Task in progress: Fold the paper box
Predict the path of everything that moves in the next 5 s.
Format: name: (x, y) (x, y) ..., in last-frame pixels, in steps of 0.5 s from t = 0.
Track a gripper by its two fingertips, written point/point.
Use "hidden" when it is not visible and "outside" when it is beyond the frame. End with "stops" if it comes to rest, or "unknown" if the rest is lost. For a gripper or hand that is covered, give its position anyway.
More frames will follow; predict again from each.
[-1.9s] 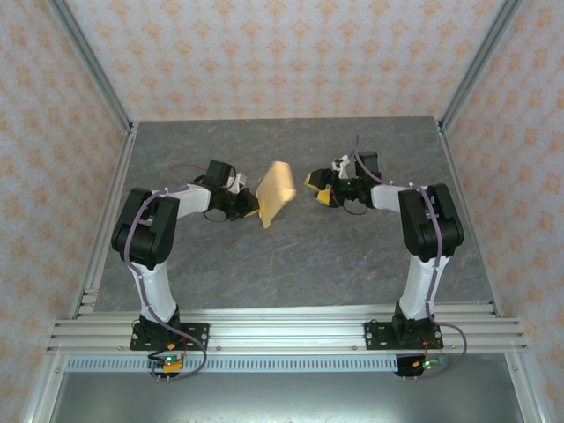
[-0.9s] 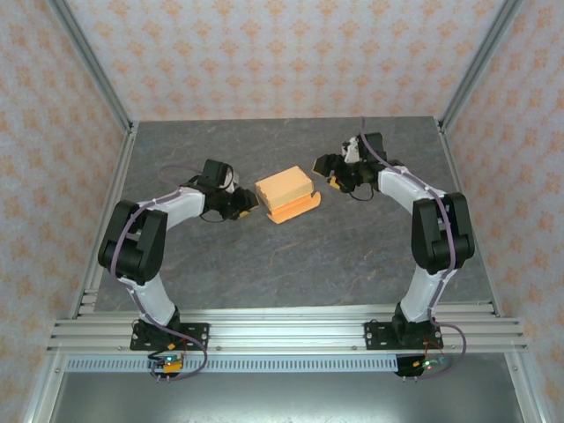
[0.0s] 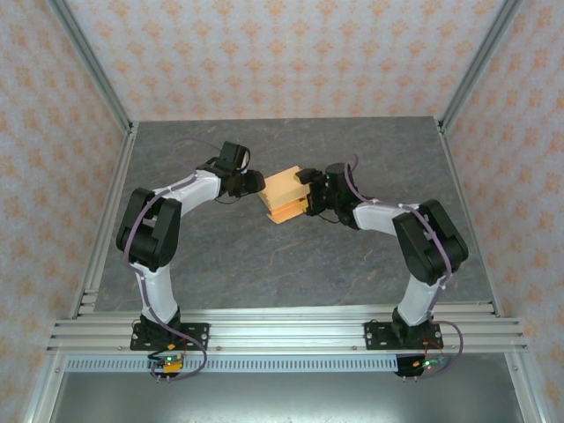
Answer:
orange paper box: (286, 193) (286, 191) (288, 193) (287, 192) (287, 192) (286, 191) (284, 190) (285, 188) (291, 187) (295, 197) (304, 198)
robot's left gripper: (251, 188)/(261, 185) (254, 192)/(264, 189) (254, 196)/(264, 193) (255, 199)/(265, 197) (256, 202)/(265, 198) (251, 201)/(259, 195) (253, 200)/(260, 193) (249, 198)/(257, 191) (251, 188)/(260, 181) (280, 204)/(289, 198) (287, 209)/(295, 201)
robot's right gripper: (296, 178)/(300, 199) (294, 183)/(297, 199) (300, 184)/(304, 202) (312, 196)/(316, 209) (306, 190)/(308, 201) (310, 195)/(316, 207) (305, 193)/(308, 198) (304, 191)/(304, 191) (308, 174)/(308, 174) (305, 181)/(305, 181) (301, 176)/(301, 176)

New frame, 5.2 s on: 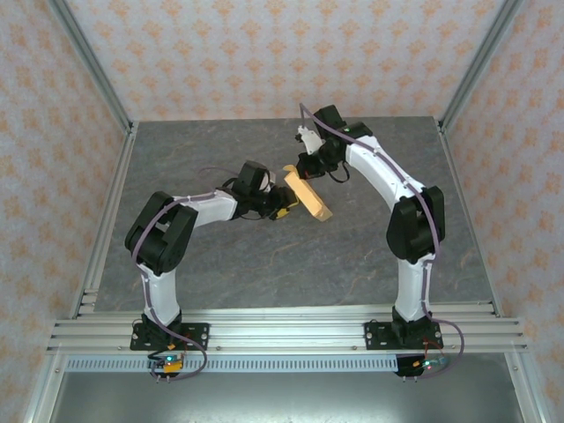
orange paper box: (308, 196) (314, 197) (319, 200) (319, 200) (319, 200) (317, 201) (319, 198) (322, 188) (325, 181) (323, 180) (312, 187)
robot's left gripper: (289, 210)/(297, 203) (292, 209)/(300, 202) (299, 203)/(306, 196) (271, 214)/(279, 206) (272, 174)/(281, 166) (286, 185)/(297, 182) (287, 192)/(296, 191) (287, 202)/(295, 199) (281, 184)/(292, 179) (287, 169)/(298, 165) (289, 179)/(296, 177)
robot's right gripper: (299, 176)/(299, 176) (296, 180)/(302, 178) (302, 184)/(316, 180) (326, 179)/(342, 182) (332, 196)/(351, 199) (332, 205)/(351, 204) (337, 199)/(357, 200) (351, 196)/(367, 211) (345, 172)/(361, 187) (338, 180)/(348, 191) (326, 183)/(334, 193)

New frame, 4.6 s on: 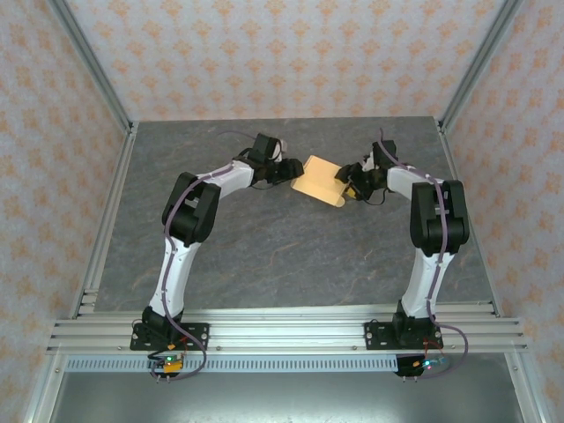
orange paper box: (323, 181) (310, 189) (301, 195) (300, 195) (299, 194) (300, 198) (305, 210) (309, 214) (309, 205) stops
robot's left gripper: (290, 176)/(301, 172) (286, 184)/(291, 182) (276, 200)/(279, 199) (273, 200)/(275, 199) (269, 201)/(277, 198) (250, 190)/(269, 199) (282, 214)/(291, 236) (290, 216)/(293, 228) (292, 206)/(296, 217) stops
robot's right gripper: (335, 180)/(344, 190) (325, 183)/(333, 193) (321, 190)/(333, 201) (317, 191)/(328, 205) (311, 187)/(316, 198) (317, 194)/(321, 205) (320, 212)/(324, 223) (319, 208)/(324, 224) (332, 182)/(342, 198) (331, 198)/(346, 197) (328, 199)/(332, 198)

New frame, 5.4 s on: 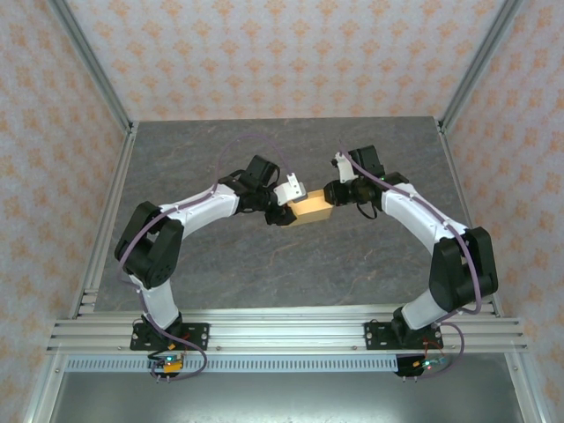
orange paper box: (308, 208) (304, 208) (300, 207) (297, 207) (296, 206) (296, 205) (299, 204) stops
robot's left gripper: (292, 207)/(296, 217) (292, 205)/(296, 216) (288, 204)/(293, 215) (275, 188)/(286, 202) (262, 192)/(271, 197) (275, 189)/(278, 190) (277, 190)/(278, 190) (279, 192)/(280, 193) (280, 196)/(281, 196) stops
robot's right gripper: (327, 194)/(334, 193) (331, 192)/(331, 192) (326, 191)/(326, 191) (324, 192)/(324, 192) (327, 193)/(327, 193) (327, 194)/(327, 194) (328, 193)/(328, 193) (329, 193)/(329, 193) (331, 194)/(332, 194) (327, 198)/(338, 199) (330, 187)/(339, 212)

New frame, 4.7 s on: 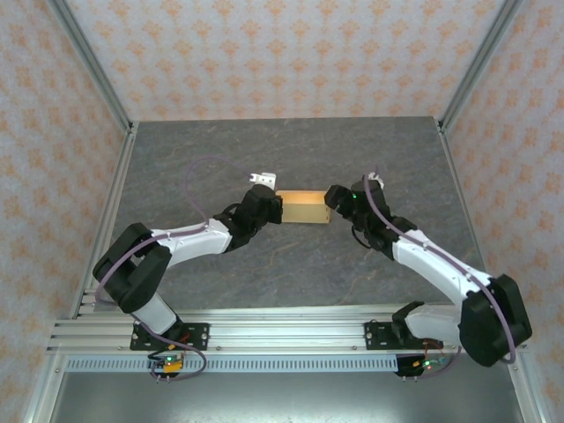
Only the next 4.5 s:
orange paper box: (303, 206) (303, 204) (302, 202) (301, 200) (300, 200) (299, 200) (297, 200) (298, 206) (298, 211) (299, 217)
robot's left gripper: (275, 198)/(276, 198) (278, 197)/(279, 197) (268, 193)/(292, 199) (259, 192)/(283, 192) (258, 194)/(279, 193) (256, 193)/(277, 192) (254, 201)/(277, 207) (220, 176)/(254, 183) (169, 192)/(203, 192) (166, 200)/(197, 198)
robot's right gripper: (332, 193)/(352, 204) (325, 191)/(327, 210) (324, 189)/(324, 200) (323, 189)/(323, 200) (324, 185)/(324, 201) (322, 189)/(320, 204) (351, 182)/(349, 204) (365, 173)/(387, 195) (385, 184)/(418, 194) (383, 197)/(412, 203)

